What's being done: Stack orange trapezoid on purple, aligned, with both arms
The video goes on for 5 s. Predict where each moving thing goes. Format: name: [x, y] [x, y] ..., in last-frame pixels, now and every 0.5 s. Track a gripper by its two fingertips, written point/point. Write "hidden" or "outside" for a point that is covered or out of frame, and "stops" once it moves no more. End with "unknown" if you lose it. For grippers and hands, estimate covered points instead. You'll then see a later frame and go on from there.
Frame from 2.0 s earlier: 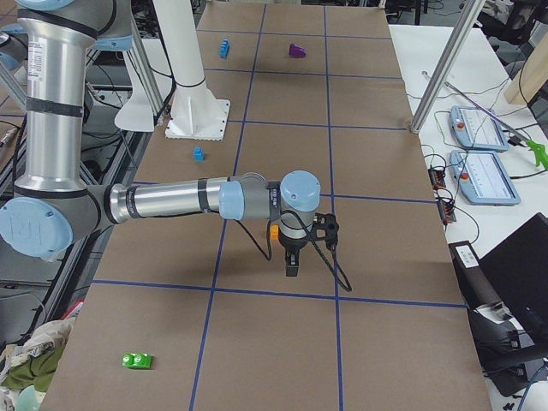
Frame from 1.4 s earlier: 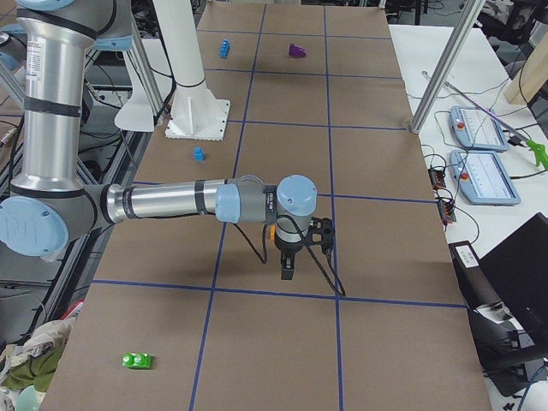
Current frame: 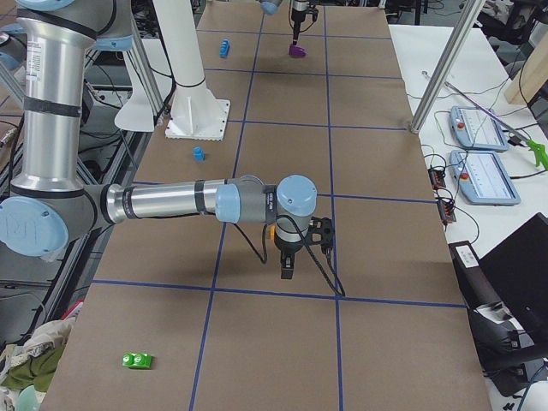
purple trapezoid block: [297, 51] [297, 51] [297, 51] [298, 51] [300, 53] [304, 59] [301, 73] [298, 87] [297, 99] [297, 110] [296, 114]
robot's left gripper: [295, 38]/[294, 46] [293, 44]/[291, 52] [292, 46]/[291, 53] [291, 50]/[291, 53] [294, 49]/[294, 52] [297, 58]/[297, 61] [293, 73]/[293, 76] [290, 84]/[289, 88] [289, 99]/[288, 103] [290, 108]/[289, 112] [288, 115]/[287, 119]

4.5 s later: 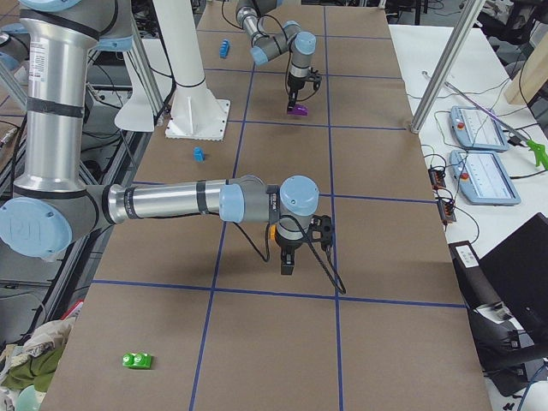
purple trapezoid block: [297, 110] [296, 114] [294, 118] [292, 121] stops
robot's left gripper: [290, 108]/[289, 112] [288, 115]/[287, 119] [287, 117]/[287, 121] [285, 118]/[285, 123] [284, 118]/[284, 123] [287, 111]/[286, 124] [301, 99]/[302, 110] [304, 96]/[305, 107] [308, 93]/[309, 104] [309, 88]/[310, 98] [304, 73]/[304, 82]
robot's right gripper: [285, 241]/[285, 269] [285, 241]/[285, 269] [285, 241]/[284, 269] [285, 241]/[284, 269] [285, 241]/[285, 269] [285, 240]/[285, 268] [287, 239]/[288, 267] [287, 238]/[287, 266] [287, 237]/[288, 265] [286, 231]/[288, 258] [291, 216]/[292, 241]

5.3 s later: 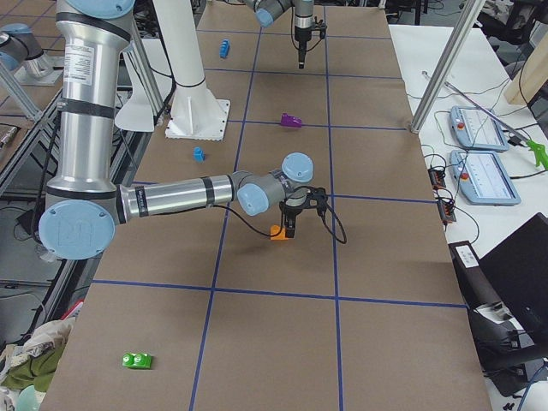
orange trapezoid block: [279, 233] [279, 233] [279, 233] [279, 233] [288, 214] [294, 184] [296, 136] [293, 119] [288, 115] stops
robot's left gripper: [302, 62]/[301, 71] [302, 57]/[300, 66] [302, 56]/[300, 65] [301, 56]/[300, 65] [303, 52]/[302, 61] [305, 38]/[304, 48] [303, 27]/[302, 37] stops
robot's right gripper: [289, 212]/[288, 235] [283, 215]/[283, 237] [278, 218]/[278, 240] [276, 225]/[276, 244] [279, 223]/[279, 231] [294, 182]/[294, 189] [295, 131]/[295, 137] [287, 111]/[286, 116] stops

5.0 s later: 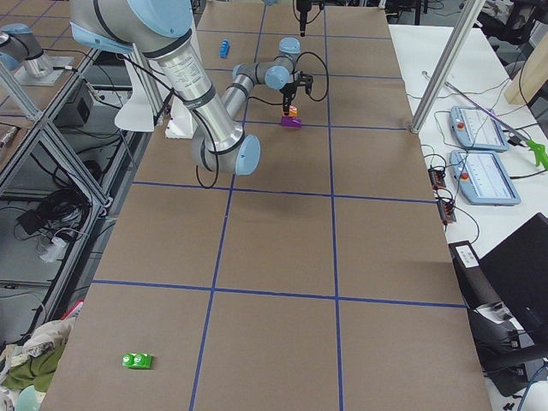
robot's left gripper: [303, 27]/[302, 38] [303, 28]/[302, 38] [303, 28]/[302, 38] [303, 28]/[302, 38] [303, 28]/[302, 38] [303, 28]/[301, 38] [302, 28]/[301, 38] [302, 28]/[301, 38] [303, 25]/[300, 34] [305, 16]/[301, 25] [306, 14]/[301, 22]
robot's right gripper: [287, 110]/[286, 115] [285, 112]/[285, 117] [285, 115]/[284, 119] [285, 116]/[285, 120] [285, 116]/[285, 120] [285, 116]/[284, 120] [285, 112]/[284, 121] [286, 102]/[285, 116] [293, 120]/[292, 136] [309, 158]/[310, 177] [317, 188]/[319, 210]

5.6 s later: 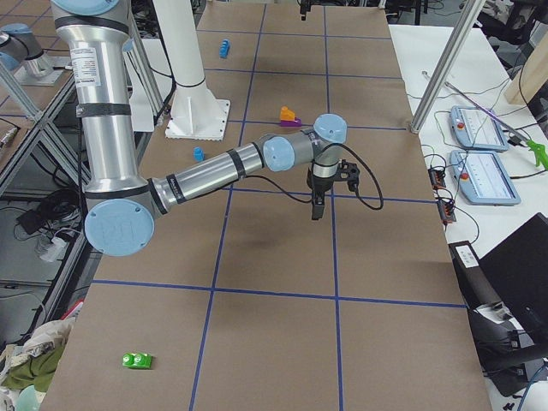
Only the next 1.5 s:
robot's left gripper: [308, 13]/[303, 22] [307, 4]/[303, 12] stops
robot's right gripper: [314, 197]/[315, 219] [309, 221]/[310, 246] [294, 242]/[294, 271] [296, 241]/[296, 270]

